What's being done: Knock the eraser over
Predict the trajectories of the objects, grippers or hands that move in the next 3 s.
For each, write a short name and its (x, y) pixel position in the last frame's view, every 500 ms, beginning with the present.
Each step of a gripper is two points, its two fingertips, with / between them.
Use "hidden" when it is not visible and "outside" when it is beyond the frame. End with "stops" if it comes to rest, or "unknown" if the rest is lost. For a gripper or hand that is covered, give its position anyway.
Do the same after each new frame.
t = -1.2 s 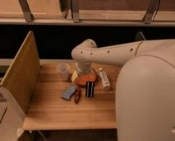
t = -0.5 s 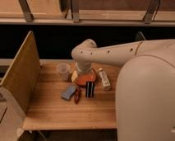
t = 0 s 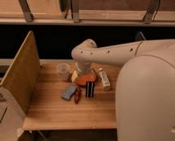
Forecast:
black eraser with white stripes: (90, 89) (90, 89) (90, 89) (90, 89) (90, 89) (90, 91) (90, 94)
robot's right gripper: (74, 82)/(91, 75) (74, 82)/(91, 75) (78, 81)/(87, 77) (78, 89)/(79, 88) (78, 91)/(79, 90) (83, 95)/(84, 95) (88, 85)/(89, 85)

